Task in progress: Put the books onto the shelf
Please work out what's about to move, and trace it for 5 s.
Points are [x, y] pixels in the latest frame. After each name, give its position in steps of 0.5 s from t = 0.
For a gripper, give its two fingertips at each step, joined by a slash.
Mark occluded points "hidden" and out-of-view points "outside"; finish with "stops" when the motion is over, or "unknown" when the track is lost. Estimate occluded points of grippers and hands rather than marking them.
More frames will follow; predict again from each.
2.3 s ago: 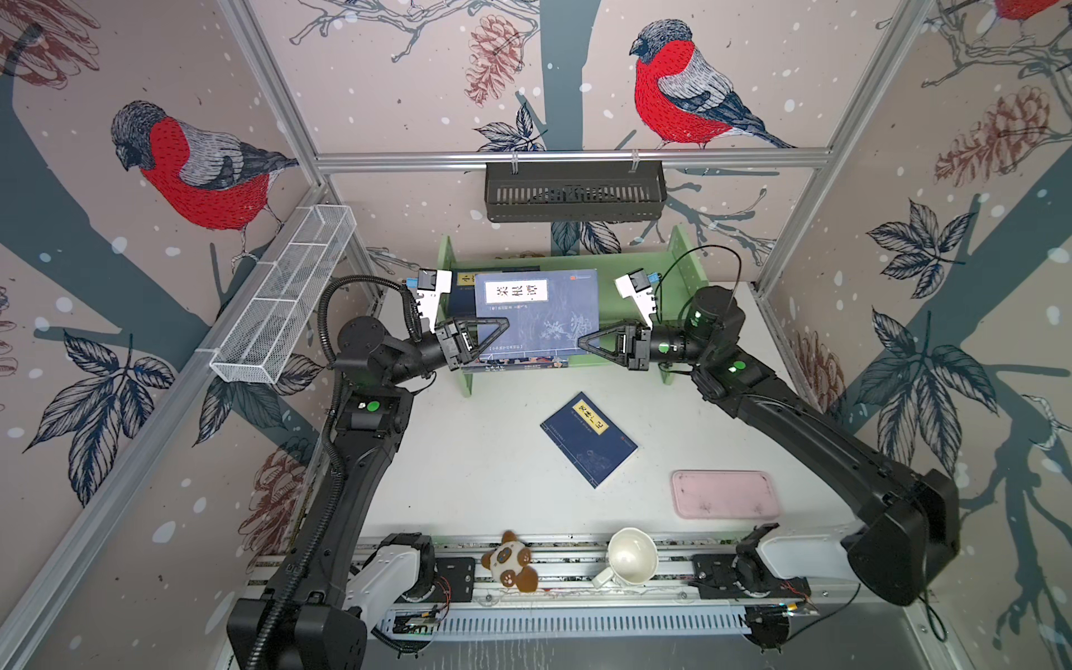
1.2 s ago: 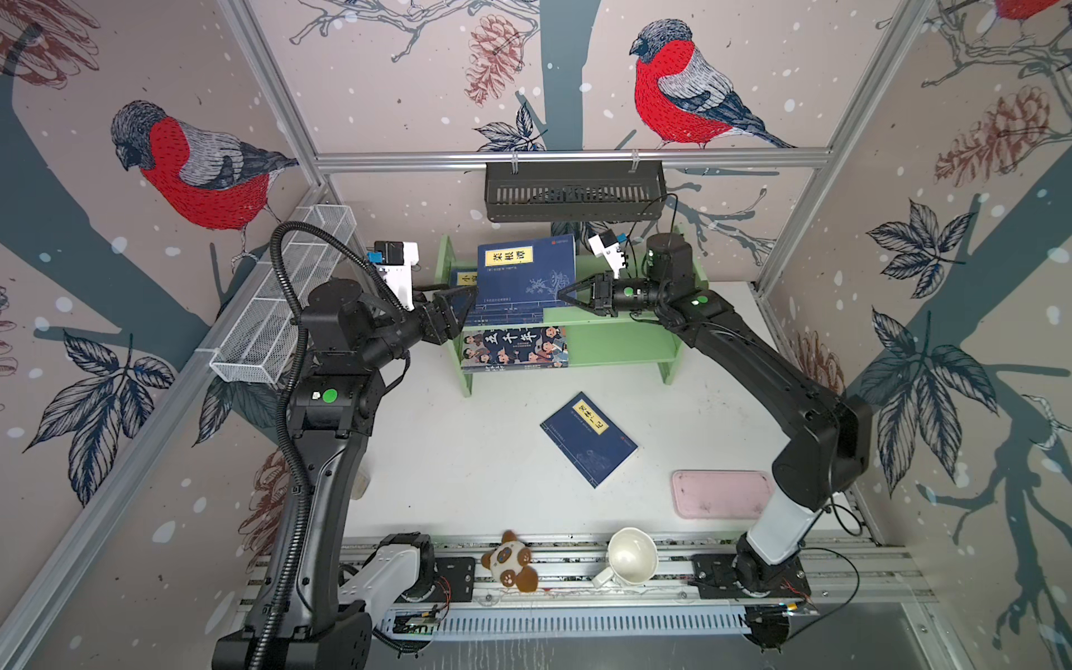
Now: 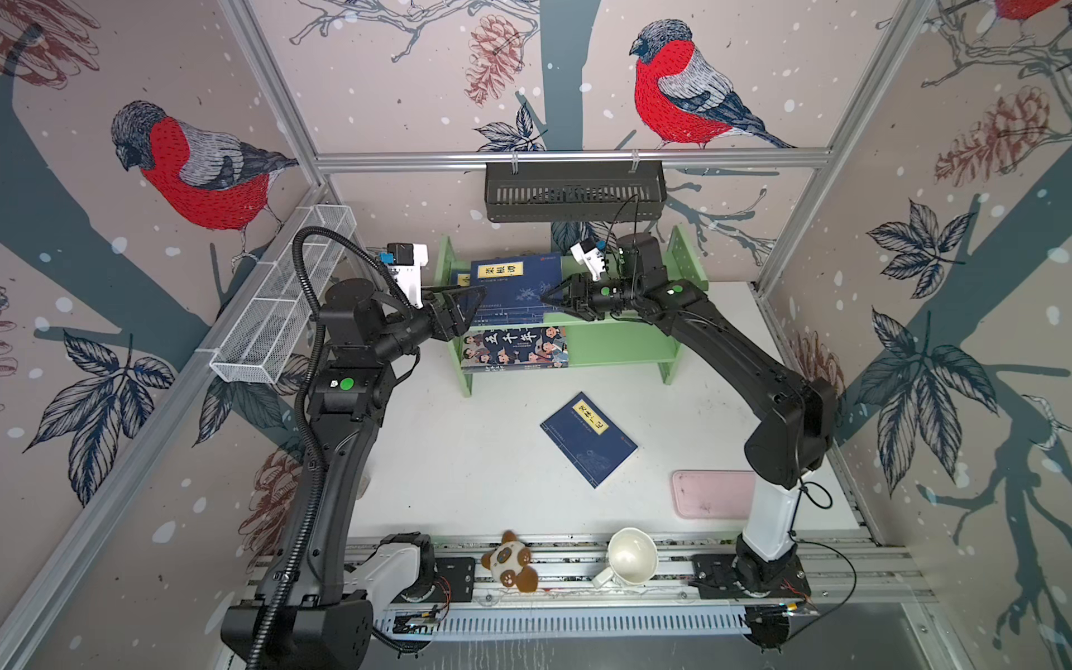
robot's right gripper: [544, 297]/[552, 303] [551, 295]/[565, 301] [558, 295]/[562, 297] [555, 295]/[561, 297] [554, 296]/[557, 298] [550, 299]/[555, 302] [551, 299]/[552, 299] [551, 302]/[552, 302] [545, 299]/[553, 303] [564, 286]/[572, 289] [551, 288]/[556, 289]

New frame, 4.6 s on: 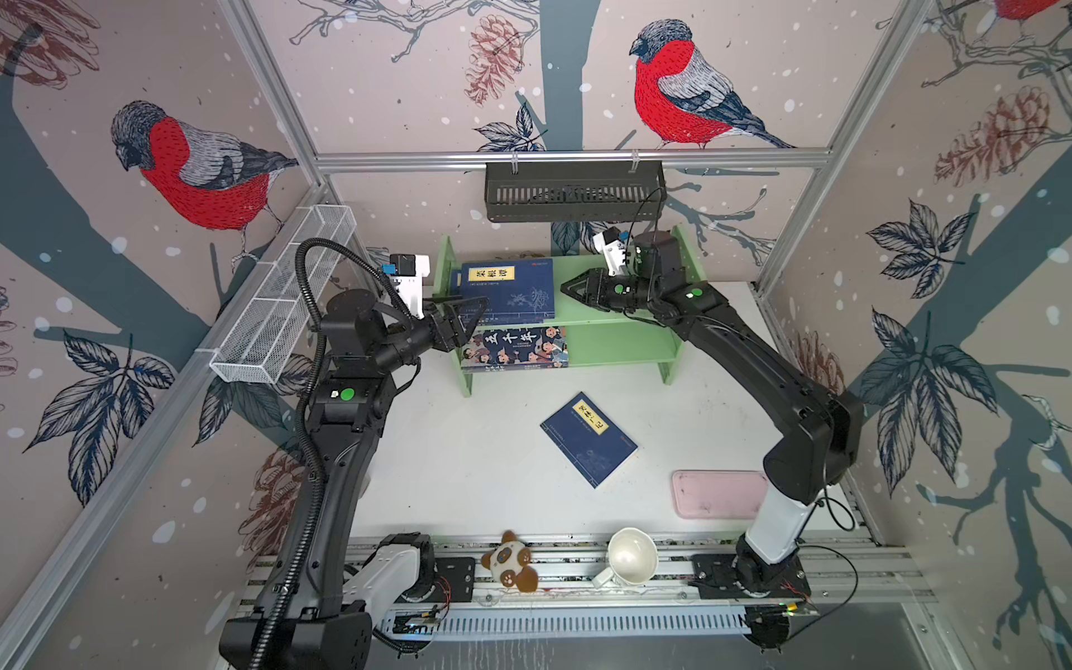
robot's left gripper: [464, 298]/[486, 301] [464, 298]/[486, 301] [464, 298]/[486, 301] [464, 298]/[486, 301] [462, 298]/[485, 302] [422, 311]/[455, 323] stops
robot's right gripper: [563, 287]/[569, 289] [550, 288]/[555, 289] [553, 285]/[558, 287] [547, 287]/[551, 288] [544, 288]/[548, 290] [547, 292]/[552, 294] [544, 297]/[549, 299] stops

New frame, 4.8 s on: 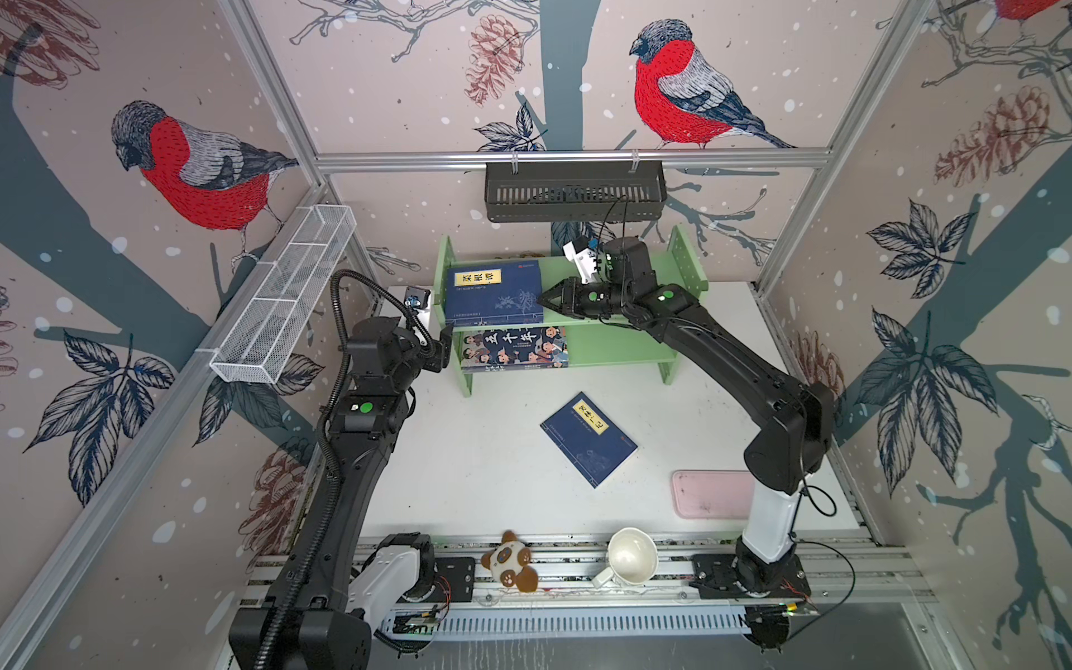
robot's right gripper: [539, 298]/[543, 299] [544, 292]/[550, 294] [556, 295]/[562, 297] [560, 292]/[566, 294] [562, 292]/[567, 294] [561, 292]/[567, 293] [561, 292]/[566, 294] [561, 293]/[566, 294] [561, 293]/[566, 294] [559, 293]/[565, 295] [550, 305]/[554, 306]

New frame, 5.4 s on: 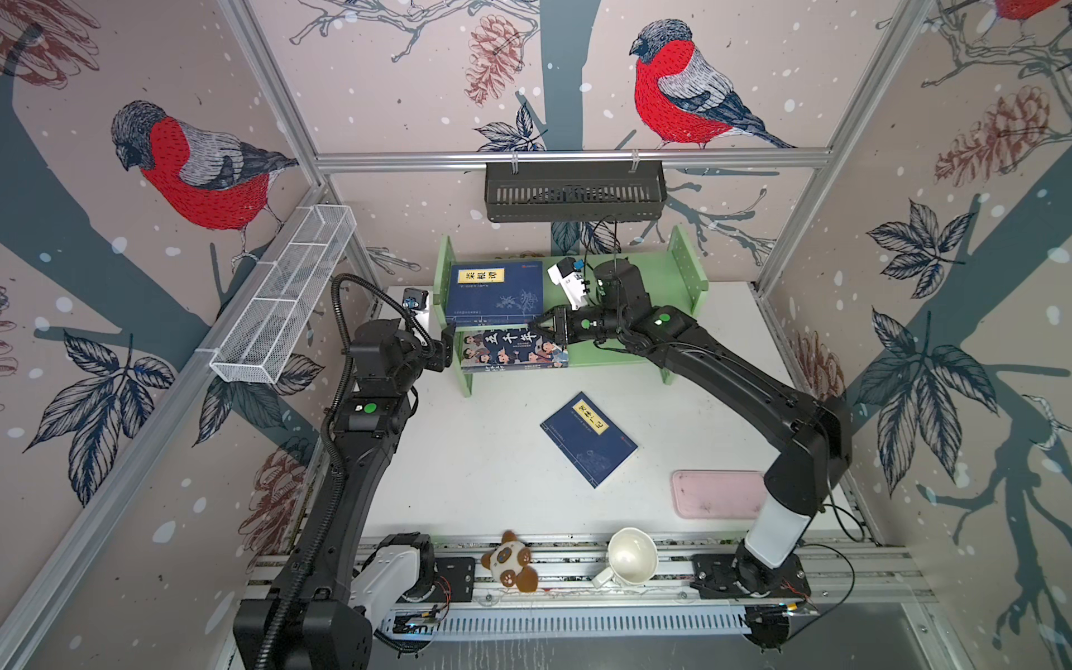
blue book with yellow label: [588, 439] [588, 439] [588, 439] [588, 439] [588, 439] [588, 439] [588, 439] [584, 439] [573, 439] [565, 441] [555, 443]
robot's left gripper: [421, 317]/[454, 325] [421, 317]/[454, 325] [417, 316]/[450, 322] [415, 318]/[449, 325] [464, 376]/[489, 381] [486, 415]/[504, 409] [490, 437]/[506, 427] [493, 444]/[511, 432] [497, 444]/[514, 432] [510, 448]/[526, 439] [515, 454]/[531, 445]
robot's right gripper: [530, 323]/[533, 323] [526, 321]/[529, 321] [531, 322]/[536, 321] [556, 311]/[566, 310] [615, 383]/[630, 386] [620, 421]/[639, 429] [616, 421]/[636, 430] [600, 425]/[618, 432] [590, 431]/[610, 436] [581, 427]/[596, 429] [569, 443]/[581, 445]

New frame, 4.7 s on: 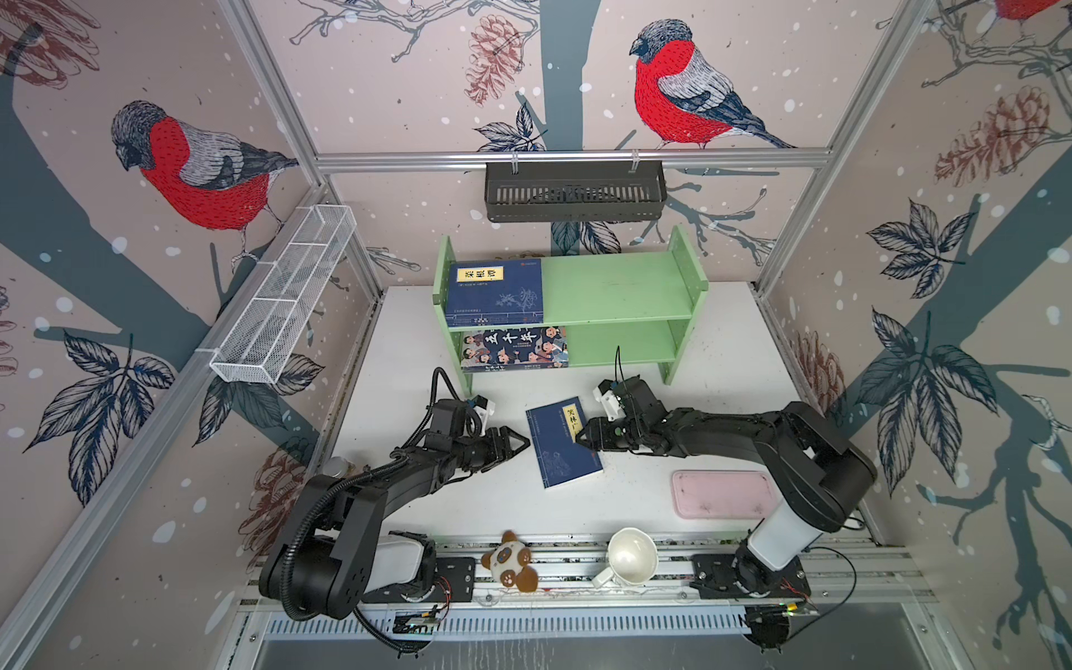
blue book with yellow label: [563, 442] [551, 444] [550, 445] [551, 444] [551, 439] [551, 433] [549, 437] [546, 429] [540, 382] [516, 289] [505, 279]
robot's left gripper: [512, 452]/[529, 443] [520, 454]/[534, 446] [522, 454]/[535, 447] [524, 457]/[537, 451] [519, 446]/[535, 440] [503, 432]/[521, 427] [519, 429]/[525, 425] [522, 419]/[523, 418] [521, 375]/[522, 375] [486, 282]/[487, 281] [475, 282]/[475, 282]
robot's right gripper: [576, 434]/[590, 436] [568, 445]/[578, 446] [571, 447]/[576, 448] [566, 441]/[572, 443] [567, 437]/[568, 437] [566, 426]/[567, 426] [566, 430]/[567, 430] [562, 422]/[569, 417] [610, 363]/[629, 357] [599, 344]/[607, 338] [542, 326]/[546, 322]

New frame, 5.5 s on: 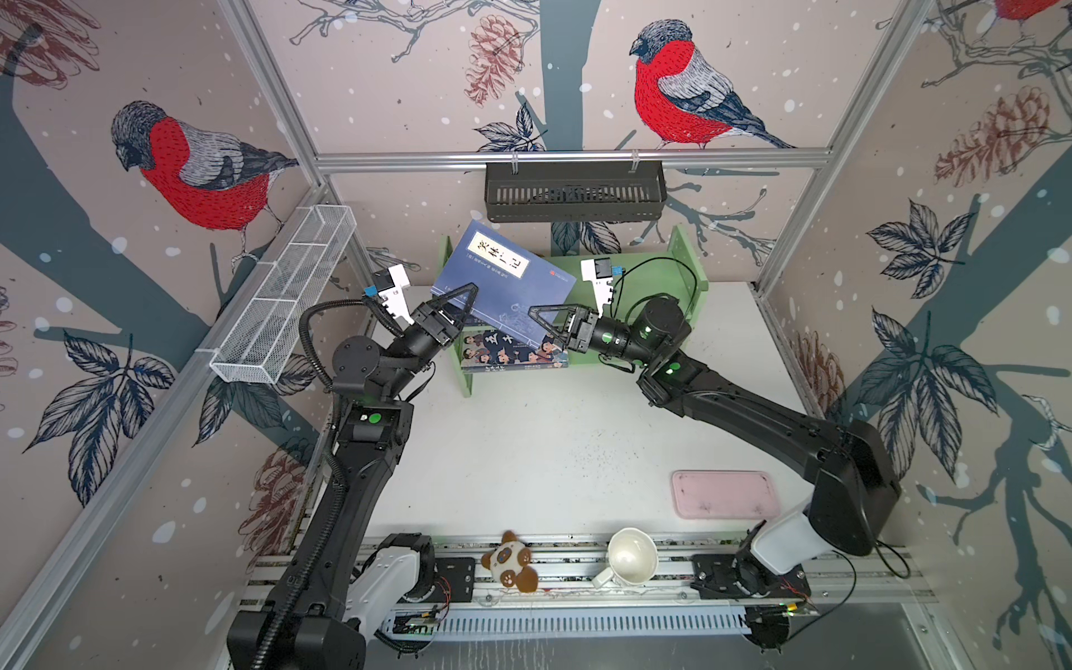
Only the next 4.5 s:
blue book with yellow label: [504, 283] [546, 283] [549, 322] [543, 309] [537, 296] [529, 288] [521, 281] [513, 275] [505, 277] [500, 280]
robot's left gripper: [474, 288]/[475, 287] [491, 319]/[499, 321] [505, 339]/[507, 340] [502, 319]/[503, 319] [500, 318]/[501, 318] [483, 306]/[495, 305] [446, 284]/[473, 287] [454, 282]/[479, 286] [460, 279]/[483, 282] [463, 279]/[486, 282]
robot's right gripper: [534, 311]/[534, 310] [576, 306]/[577, 305] [583, 334]/[583, 333] [585, 327]/[585, 324] [583, 320]/[583, 320] [580, 299]/[580, 299] [560, 291]/[561, 292] [550, 291]/[551, 292] [542, 292]/[543, 293] [538, 296]/[539, 297]

